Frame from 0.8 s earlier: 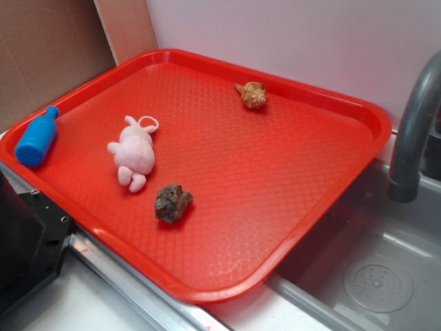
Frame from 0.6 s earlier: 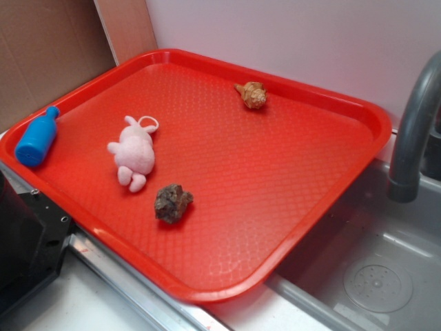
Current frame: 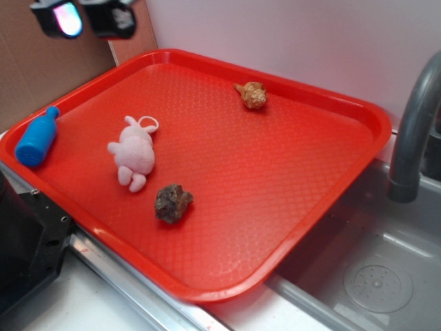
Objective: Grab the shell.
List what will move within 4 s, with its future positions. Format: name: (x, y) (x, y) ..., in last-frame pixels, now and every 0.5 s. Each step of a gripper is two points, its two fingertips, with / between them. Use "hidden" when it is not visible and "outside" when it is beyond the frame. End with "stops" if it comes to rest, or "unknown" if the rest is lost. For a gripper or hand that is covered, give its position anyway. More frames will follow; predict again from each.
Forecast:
tan spiral seashell: (252, 94) (252, 94) (252, 94) (252, 94) (252, 94) (252, 93) (234, 81) (191, 56) (176, 54)
robot's right gripper: (85, 45)/(128, 45) (107, 60)/(156, 61) (175, 85)/(223, 88) (217, 106)/(266, 105) (227, 106)/(276, 100) (237, 105)/(284, 102) (224, 104)/(259, 103) (169, 68)/(204, 62) (175, 67)/(211, 73)

